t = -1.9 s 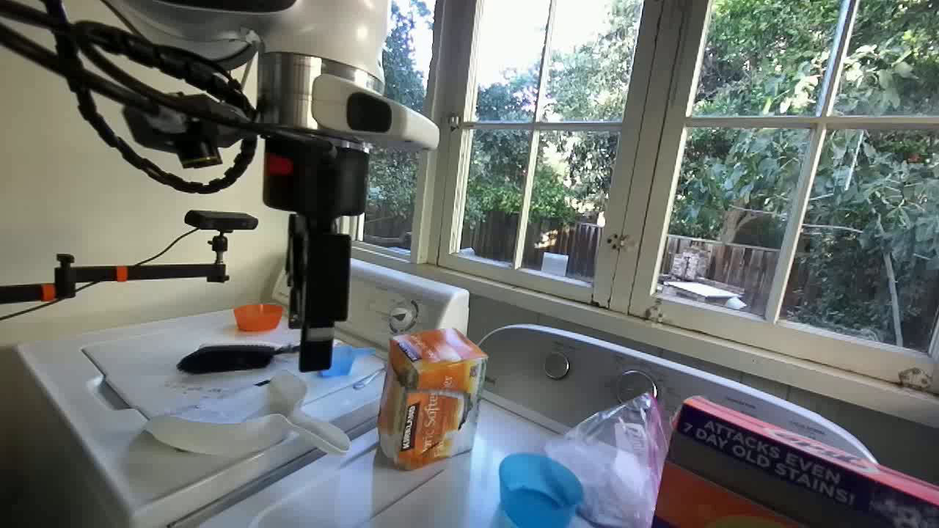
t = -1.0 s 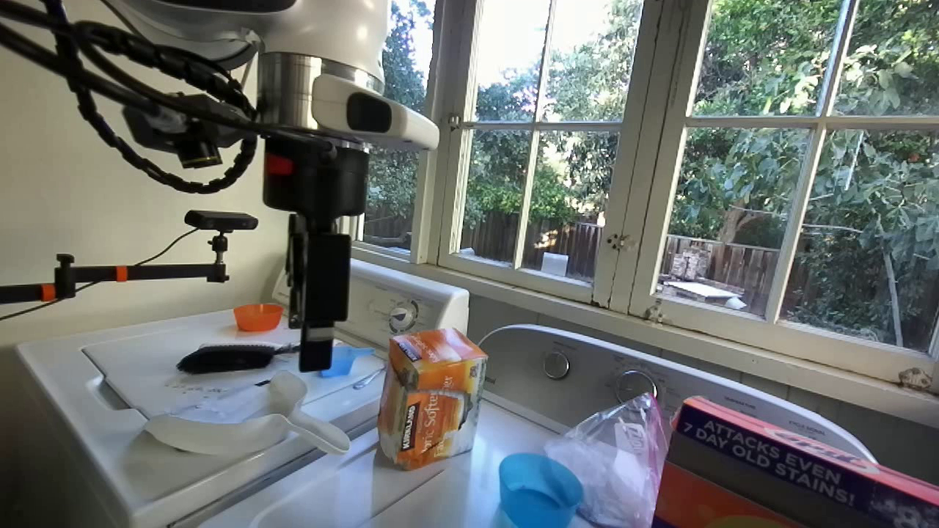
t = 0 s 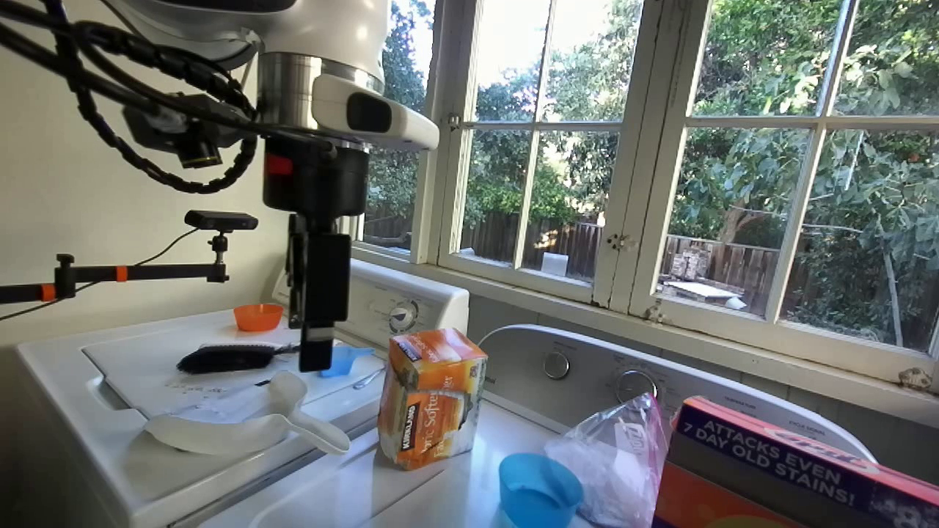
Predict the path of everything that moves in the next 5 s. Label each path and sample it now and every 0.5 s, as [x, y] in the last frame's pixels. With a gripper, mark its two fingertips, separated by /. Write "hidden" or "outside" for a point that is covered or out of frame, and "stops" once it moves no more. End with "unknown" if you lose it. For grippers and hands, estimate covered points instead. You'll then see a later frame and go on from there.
gripper: [317, 368]/[302, 331] [360, 363]/[330, 331] [429, 382]/[386, 354] [504, 396]/[457, 367] [535, 411]/[496, 378] [529, 420]/[500, 384] [531, 474]/[517, 433] [534, 518]/[522, 470] outside/[526, 482] outside/[538, 489] outside/[537, 510]

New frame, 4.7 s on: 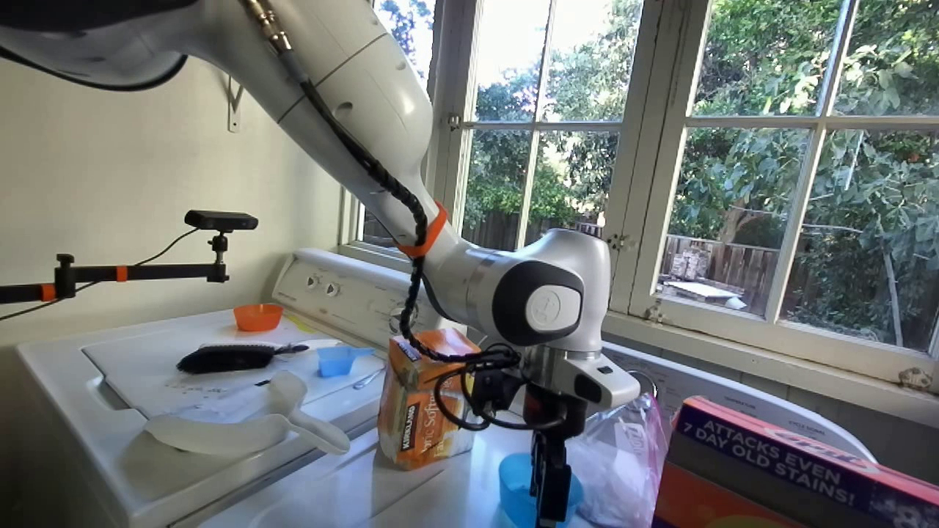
blue plastic bowl: [540, 491] [544, 491] [548, 489] [552, 476] [559, 425] [621, 316] [676, 269] [709, 296] [734, 352] [759, 408] [771, 417]
gripper: outside/[536, 497] outside/[541, 518] [552, 514]/[552, 511] [557, 495]/[556, 494] [565, 442]/[564, 440] [623, 327]/[622, 325] [696, 263]/[696, 262] [735, 332]/[735, 331] [752, 405]/[754, 403] [737, 428]/[738, 427] [741, 417]/[742, 416]

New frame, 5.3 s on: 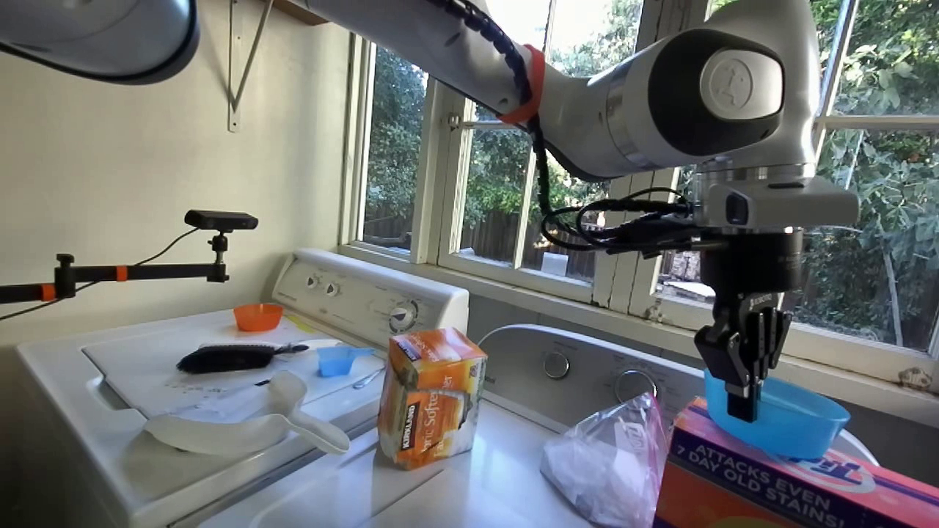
gripper: [748, 422]/[750, 421] [748, 414]/[772, 397] [669, 339]/[688, 315] [571, 348]/[580, 327] [522, 338]/[523, 319] [394, 324]/[389, 309] [387, 325]/[382, 310] [373, 333]/[362, 317] [372, 333]/[361, 317] [348, 336]/[328, 321] [348, 358]/[313, 341]

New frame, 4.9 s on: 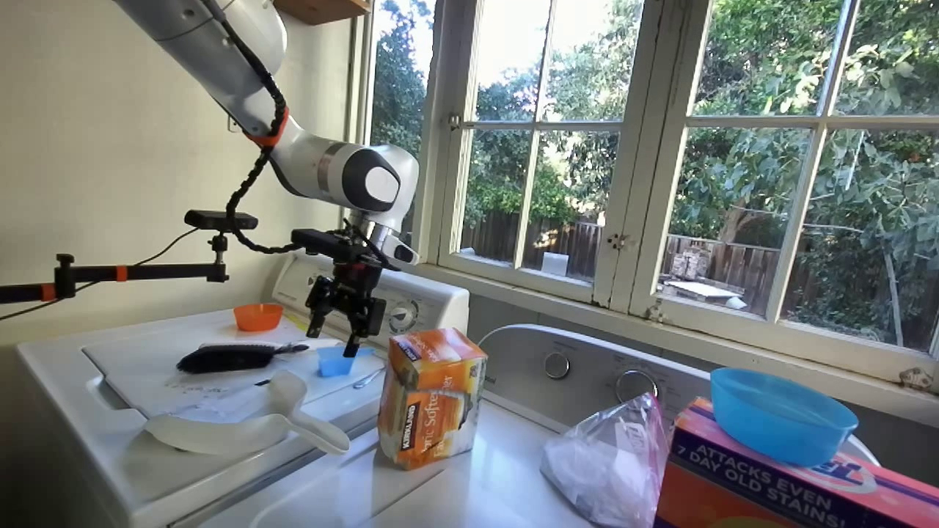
gripper: [349, 356]/[315, 339] [337, 358]/[302, 341] [325, 357]/[296, 338] [315, 365]/[291, 344] [312, 351]/[299, 327] [308, 344]/[309, 319] [307, 343]/[308, 319] [315, 350]/[317, 326] [321, 351]/[324, 326] [311, 352]/[313, 328] [314, 341]/[313, 317]

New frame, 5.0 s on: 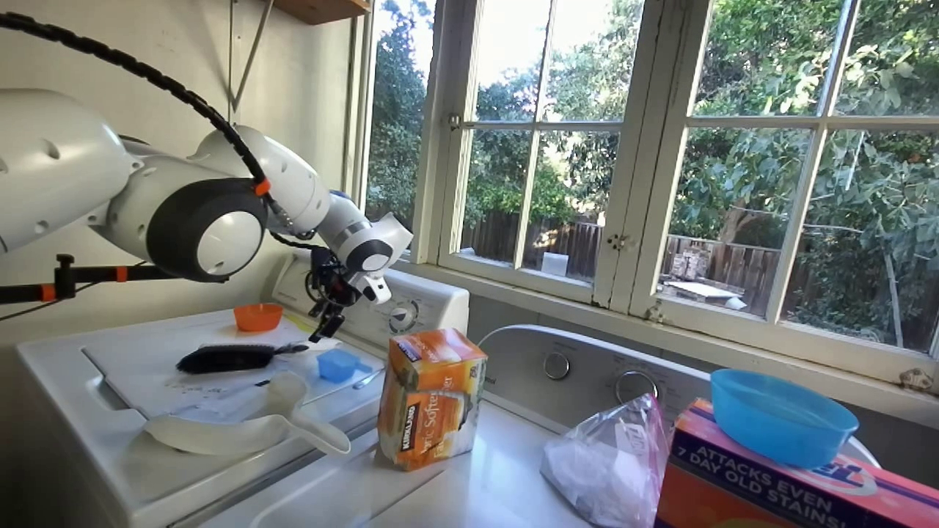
hand brush with black bristles: [249, 355] [249, 355] [249, 355] [245, 355] [242, 358] [268, 348] [292, 334] [309, 324] stops
gripper: [314, 341]/[313, 317] [306, 351]/[302, 328] [307, 357]/[302, 338] [303, 353]/[301, 347] [300, 355]/[298, 348] [320, 346]/[318, 339] [342, 325]/[341, 318] [350, 317]/[348, 310] stops

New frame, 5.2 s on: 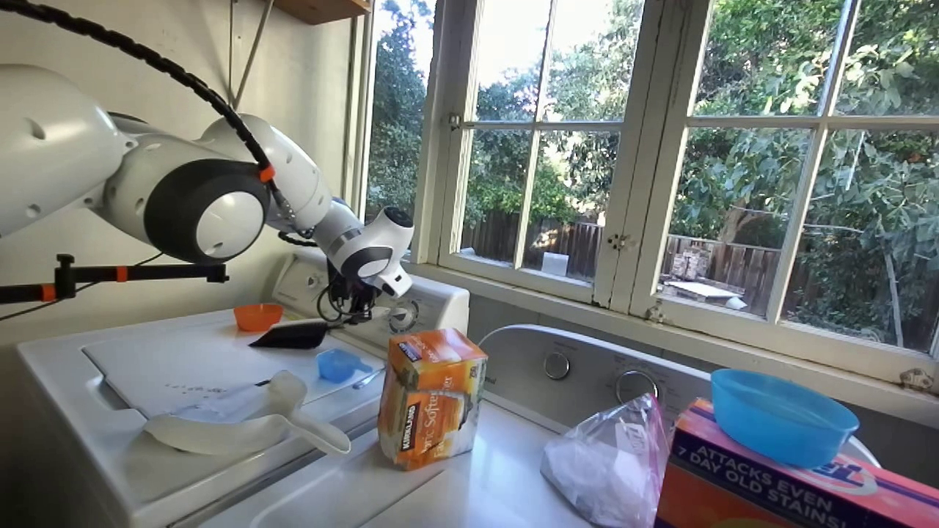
hand brush with black bristles: [310, 330] [288, 338] [272, 343] [257, 347] [250, 350] [262, 345] [274, 334] [282, 335] [271, 339] [260, 343] [251, 346]
gripper: [353, 324]/[352, 316] [333, 336]/[333, 328] [312, 344]/[313, 335] [306, 343]/[306, 334] [301, 343]/[300, 334] [312, 336]/[311, 327] [325, 323]/[323, 314] [330, 326]/[329, 317] [321, 339]/[320, 330] [305, 343]/[304, 334] [304, 340]/[302, 331]

